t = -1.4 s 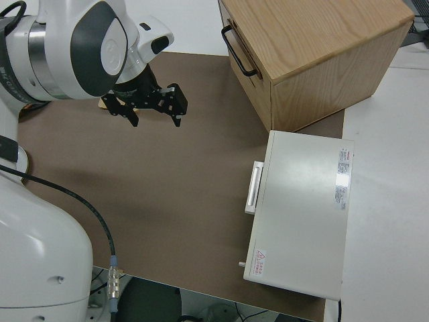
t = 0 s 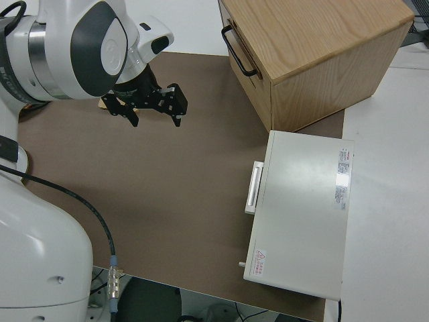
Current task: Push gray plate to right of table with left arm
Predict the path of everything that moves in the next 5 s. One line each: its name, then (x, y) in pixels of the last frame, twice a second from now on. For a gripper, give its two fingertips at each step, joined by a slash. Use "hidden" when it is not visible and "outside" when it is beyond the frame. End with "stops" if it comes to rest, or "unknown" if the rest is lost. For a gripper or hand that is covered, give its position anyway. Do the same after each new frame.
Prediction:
gray plate: (7, 163) (7, 163) (7, 163) (7, 163) (7, 163) (6, 163) (5, 162) (5, 162) (5, 162) (14, 163) (40, 167)

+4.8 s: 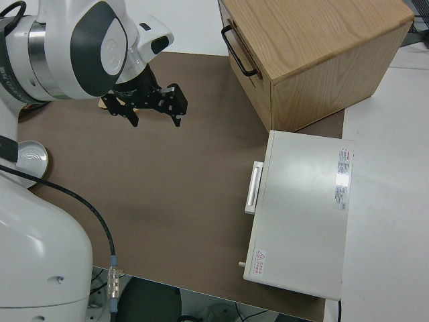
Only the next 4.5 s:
gray plate: (25, 165) (62, 170) (99, 175) (125, 178) (140, 180) stops
left black gripper: outside outside (93, 184)/(90, 187) (105, 187)/(102, 190) (119, 188)/(112, 191) (118, 180)/(99, 186) (108, 171)/(81, 178) (86, 163)/(56, 166) outside outside

